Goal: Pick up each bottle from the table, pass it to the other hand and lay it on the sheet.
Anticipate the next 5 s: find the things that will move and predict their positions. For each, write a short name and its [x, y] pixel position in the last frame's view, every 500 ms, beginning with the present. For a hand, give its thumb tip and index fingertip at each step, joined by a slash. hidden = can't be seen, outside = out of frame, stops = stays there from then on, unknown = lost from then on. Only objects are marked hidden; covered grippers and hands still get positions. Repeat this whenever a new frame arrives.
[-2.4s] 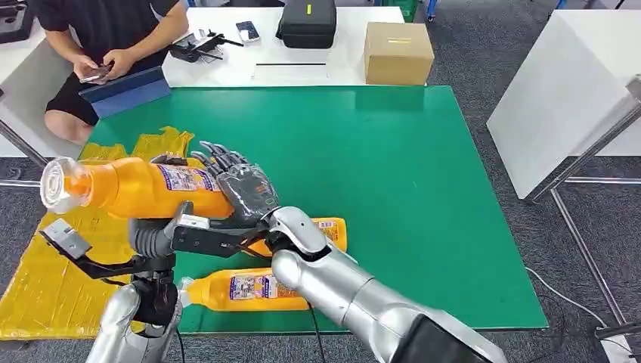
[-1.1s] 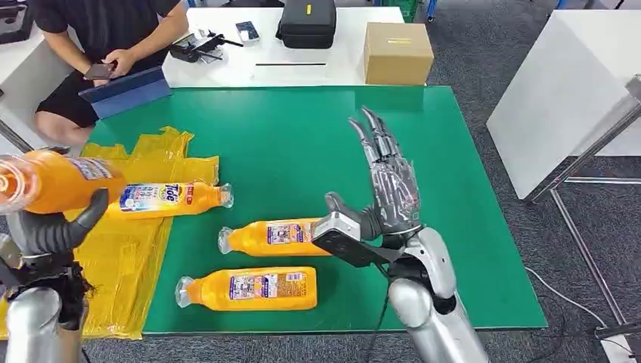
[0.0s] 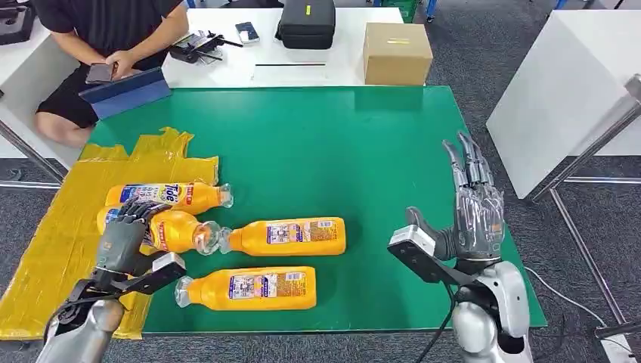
left robot hand: [162, 253]/[170, 206] [160, 251]/[170, 204] [163, 239]/[159, 188] [165, 237]/[160, 189] [86, 242]/[72, 192] [24, 247]/[3, 196] [33, 250]/[8, 193] [46, 236]/[21, 178] [24, 188]/[22, 132] [18, 175]/[22, 121] [7, 193]/[10, 138]
right robot hand: [411, 210]/[445, 141] [412, 214]/[446, 145] [414, 213]/[447, 146] [413, 213]/[446, 146] [413, 221]/[441, 157] [406, 237]/[429, 173] [367, 274]/[380, 209] [301, 303]/[311, 227] [292, 309]/[285, 239] [286, 322]/[271, 258] [277, 325]/[259, 264]
human hand on the left: [104, 63]/[103, 74] [85, 73]/[88, 83] [95, 61]/[88, 70] [94, 64]/[88, 73] [96, 64]/[89, 73] [97, 63]/[89, 72] [97, 63]/[89, 72] [99, 65]/[91, 73] [95, 66]/[88, 74] stops

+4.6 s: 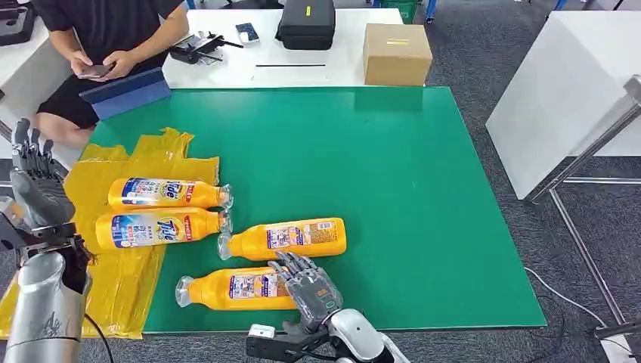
orange detergent bottle: [248, 289] [250, 288] [250, 286] [249, 285] [250, 284] [254, 285] [261, 222] [255, 192] [244, 175] [231, 172] [218, 176]
left robot hand: [18, 174]/[22, 121] [6, 195]/[8, 140] [2, 203]/[2, 146] [2, 209]/[1, 147] [2, 213]/[6, 156] [2, 219]/[6, 165] [35, 214]/[49, 166] [109, 198]/[102, 150] [168, 192]/[144, 143] [186, 199]/[158, 155] [186, 211]/[159, 174]
right robot hand: [284, 325]/[268, 263] [277, 324]/[259, 264] [280, 316]/[263, 262] [283, 309]/[268, 262] [283, 309]/[268, 261] [288, 311]/[276, 262] [301, 259]/[297, 201] [295, 229]/[293, 172] [284, 213]/[285, 156] [273, 212]/[275, 154] [264, 218]/[264, 157]

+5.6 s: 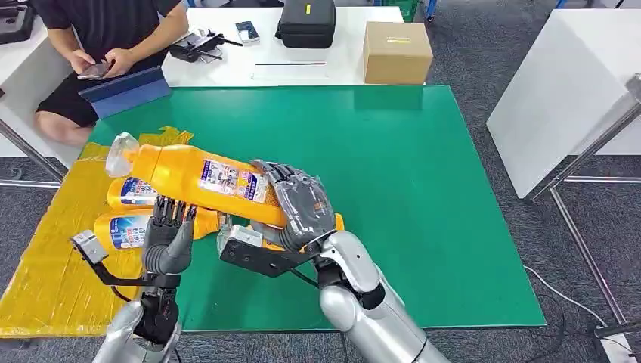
orange detergent bottle: [203, 181] [202, 193] [201, 204] [184, 221] [163, 240] [160, 243] [160, 243] [160, 243] [103, 227] [120, 197] [157, 196]
left robot hand: [187, 225]/[160, 197] [188, 227]/[159, 202] [188, 230]/[158, 207] [187, 236]/[159, 201] [185, 243]/[161, 193] [182, 244]/[163, 205] [182, 243]/[163, 210] [185, 243]/[163, 209] [151, 229]/[112, 190] [140, 223]/[143, 163] [185, 216]/[186, 168]
right robot hand: [252, 225]/[251, 161] [249, 234]/[246, 175] [246, 244]/[241, 188] [232, 261]/[225, 205] [215, 281]/[206, 224] [210, 285]/[200, 225] [208, 288]/[197, 223] [200, 288]/[203, 223] [243, 264]/[252, 209] [274, 262]/[281, 187] [291, 262]/[301, 175]

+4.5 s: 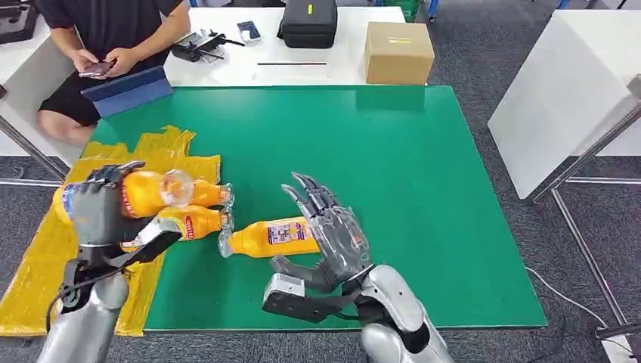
orange detergent bottle: [162, 227] [159, 228] [158, 233] [162, 245] [168, 258] [167, 259] stops
orange detergent bottle: [169, 194] [167, 195] [167, 200] [164, 199] [160, 196] [77, 128] [35, 81] [116, 50] [179, 41] [189, 41] [189, 40]
orange detergent bottle: [120, 197] [157, 196] [173, 187] [183, 193] [190, 202] [197, 207] [199, 210] [200, 210] [200, 210] [200, 210] [194, 198]
dark smartphone: [96, 69] [93, 69] [93, 69] hidden hidden hidden [97, 50] [116, 27] hidden hidden hidden
left robot hand: [140, 223]/[143, 163] [185, 216]/[186, 168] [204, 210]/[195, 158] [209, 205]/[196, 153] [211, 200]/[193, 149] [195, 186]/[170, 134] [105, 168]/[73, 103] [2, 235]/[8, 143] [2, 246]/[0, 165] [2, 246]/[0, 172] [2, 239]/[0, 172]
right robot hand: [274, 262]/[281, 187] [291, 262]/[301, 175] [291, 265]/[299, 178] [291, 263]/[299, 177] [292, 259]/[299, 174] [295, 256]/[305, 173] [312, 244]/[329, 170] [334, 251]/[358, 184] [346, 276]/[353, 214] [353, 269]/[350, 209] [351, 270]/[348, 211]
human hand on the left: [97, 60]/[88, 70] [94, 61]/[86, 70] [92, 61]/[84, 70] [113, 110]/[106, 130] [141, 171]/[133, 206] [58, 110]/[50, 143] [51, 74]/[45, 99] [109, 55]/[120, 74] [174, 42]/[187, 60] [148, 92]/[151, 108] [167, 199]/[156, 217]
human hand on the right: [106, 60]/[104, 75] [102, 61]/[101, 76] [103, 60]/[101, 75] [110, 66]/[106, 77] [118, 74]/[112, 79] [110, 65]/[104, 73] [101, 41]/[100, 57] [115, 21]/[117, 33] [128, 31]/[138, 39] [140, 68]/[134, 73] outside

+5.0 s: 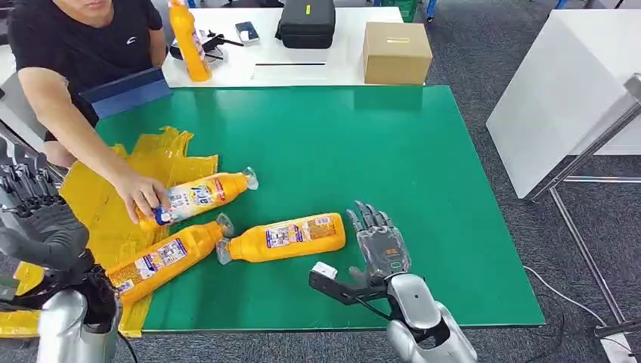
orange detergent bottle: [163, 262] [164, 262] [164, 261] [164, 261] [151, 253] [135, 244] [122, 237] hidden hidden hidden hidden
orange detergent bottle: [194, 198] [42, 24] [96, 30] [150, 35] [162, 36] stops
orange detergent bottle: [282, 239] [282, 239] [282, 238] [282, 238] [282, 237] [282, 236] [280, 231] [271, 206] [262, 182] [240, 165] [214, 160]
left robot hand: [2, 239]/[0, 172] [3, 237]/[2, 180] [5, 243]/[4, 188] [8, 249]/[6, 195] [9, 248]/[7, 193] [10, 244]/[9, 190] [16, 243]/[13, 187] [42, 249]/[28, 191] [68, 254]/[42, 195] [120, 244]/[81, 188] [181, 229]/[133, 180]
right robot hand: [351, 270]/[348, 211] [344, 278]/[340, 219] [326, 268]/[324, 208] [309, 258]/[309, 198] [308, 254]/[308, 199] [310, 252]/[311, 204] [313, 247]/[314, 203] [315, 229]/[315, 178] [317, 211]/[316, 153] [308, 200]/[301, 137] [292, 199]/[277, 135]
human hand on the left: [167, 199]/[156, 217] [42, 48]/[54, 60] [83, 40]/[90, 55] [124, 33]/[126, 49] [110, 85]/[114, 104] [82, 152]/[90, 174] [67, 192]/[77, 216] [101, 124]/[110, 142] [135, 55]/[143, 68] [131, 47]/[134, 57] [109, 75]/[107, 84]

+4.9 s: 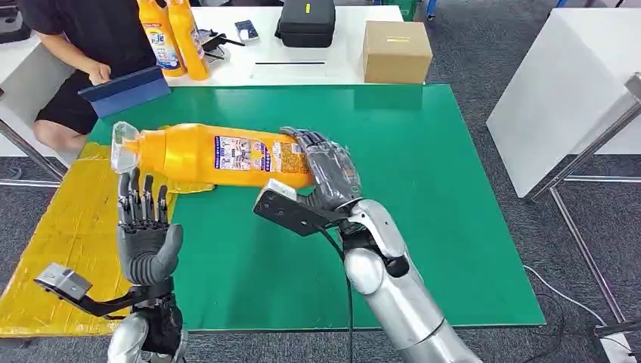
orange detergent bottle: [216, 155] [203, 180] [175, 190] [146, 217] [139, 228] [115, 248] [91, 263] [110, 256] [143, 242] [177, 228] [197, 220]
left robot hand: [176, 228]/[125, 175] [202, 237]/[162, 201] [200, 233]/[160, 206] [189, 226]/[139, 170] [179, 233]/[135, 184] [150, 247]/[111, 206] [128, 259]/[84, 219] [145, 254]/[109, 215] [168, 248]/[151, 206] [191, 242]/[194, 198] [205, 239]/[219, 193]
right robot hand: [295, 196]/[280, 129] [278, 213]/[261, 155] [255, 223]/[238, 167] [228, 259]/[212, 200] [221, 271]/[205, 211] [201, 286]/[181, 226] [202, 290]/[186, 223] [256, 278]/[254, 204] [307, 277]/[309, 205] [359, 276]/[364, 206] [390, 276]/[398, 207]

